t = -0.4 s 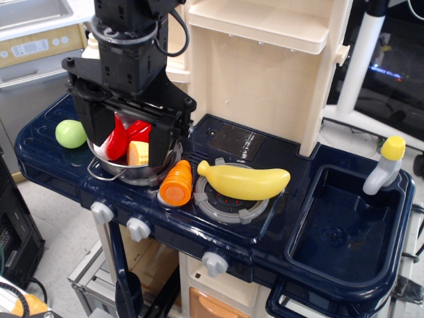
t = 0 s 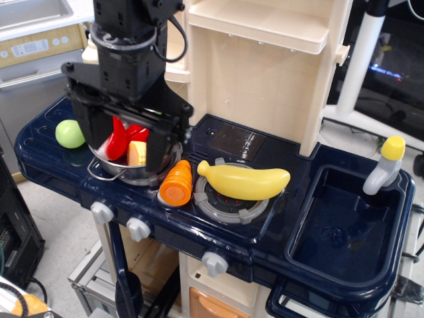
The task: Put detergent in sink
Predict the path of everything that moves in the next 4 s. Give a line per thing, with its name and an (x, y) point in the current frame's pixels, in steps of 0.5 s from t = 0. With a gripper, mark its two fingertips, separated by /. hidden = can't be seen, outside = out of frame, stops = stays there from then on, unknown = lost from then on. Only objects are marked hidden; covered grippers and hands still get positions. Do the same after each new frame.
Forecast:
cream detergent bottle: (104, 74) (104, 74) (104, 74) (104, 74) (103, 73) (89, 54) (67, 24) (165, 61) (224, 83)
black robot gripper: (97, 147)/(154, 170) (74, 110)/(123, 132) (50, 73)/(92, 93) (49, 59)/(86, 77) (65, 61)/(97, 77) (65, 44)/(94, 58) (52, 13)/(81, 26) (145, 56)/(184, 57) (201, 81)/(246, 76)

